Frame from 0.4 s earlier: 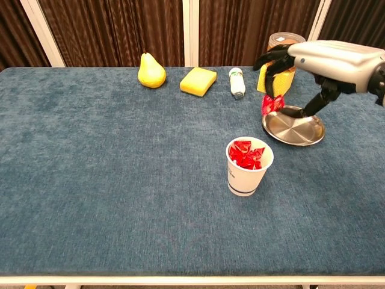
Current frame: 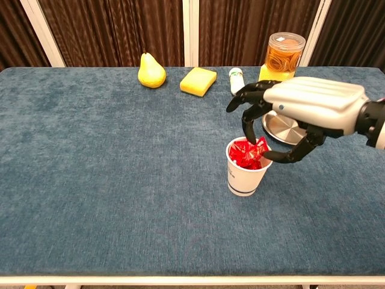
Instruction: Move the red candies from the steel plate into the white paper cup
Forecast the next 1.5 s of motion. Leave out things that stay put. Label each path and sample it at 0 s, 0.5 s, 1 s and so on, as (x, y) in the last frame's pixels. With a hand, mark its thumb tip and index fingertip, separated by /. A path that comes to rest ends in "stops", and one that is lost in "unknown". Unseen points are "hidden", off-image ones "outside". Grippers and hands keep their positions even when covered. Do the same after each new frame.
red wrapped candy: (257, 149) (253, 157) (259, 160) (259, 160)
five-fingered robot hand: (264, 155)/(253, 143) (261, 160)/(247, 149) (298, 116)/(262, 82) outside

